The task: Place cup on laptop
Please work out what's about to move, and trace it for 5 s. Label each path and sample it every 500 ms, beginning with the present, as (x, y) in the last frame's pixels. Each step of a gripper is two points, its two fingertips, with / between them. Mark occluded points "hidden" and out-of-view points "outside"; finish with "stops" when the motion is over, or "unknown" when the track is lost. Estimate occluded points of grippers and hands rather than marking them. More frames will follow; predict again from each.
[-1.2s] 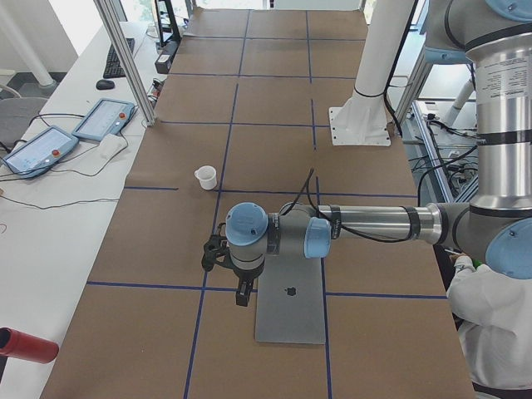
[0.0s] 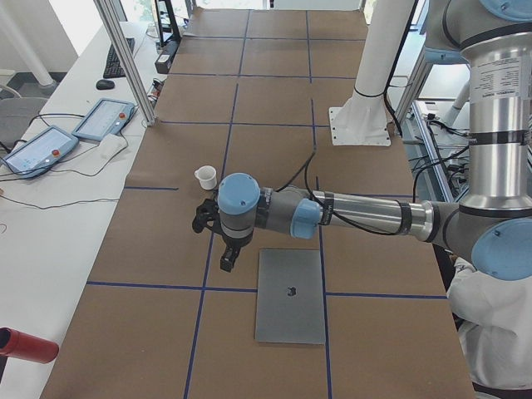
white cup with handle: (207, 177) (207, 177) (207, 177) (207, 177) (207, 177) (209, 176) (205, 177) (198, 178) (219, 203) (254, 240) (269, 259)
robot's left gripper: (225, 258)/(239, 231) (195, 210)/(212, 191) (186, 183)/(201, 167) (185, 174)/(194, 158) (194, 176)/(203, 161) (197, 180)/(204, 168) (199, 176)/(201, 174) (187, 179)/(188, 176) (190, 195)/(191, 191) (233, 238)/(234, 234) (269, 269)/(270, 265)

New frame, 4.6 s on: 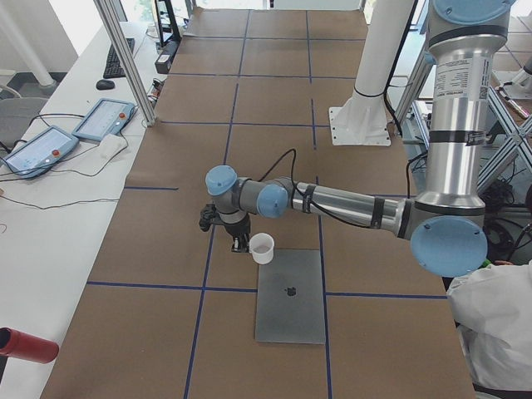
white cup with handle: (262, 249) (272, 262) (281, 275) (291, 288) stops
robot's left gripper: (244, 249)/(245, 245) (272, 274)/(273, 269) (275, 290)/(275, 285) (274, 294)/(275, 281) (269, 299)/(273, 273) (260, 300)/(266, 271) (259, 297)/(264, 267) (254, 289)/(261, 259) stops

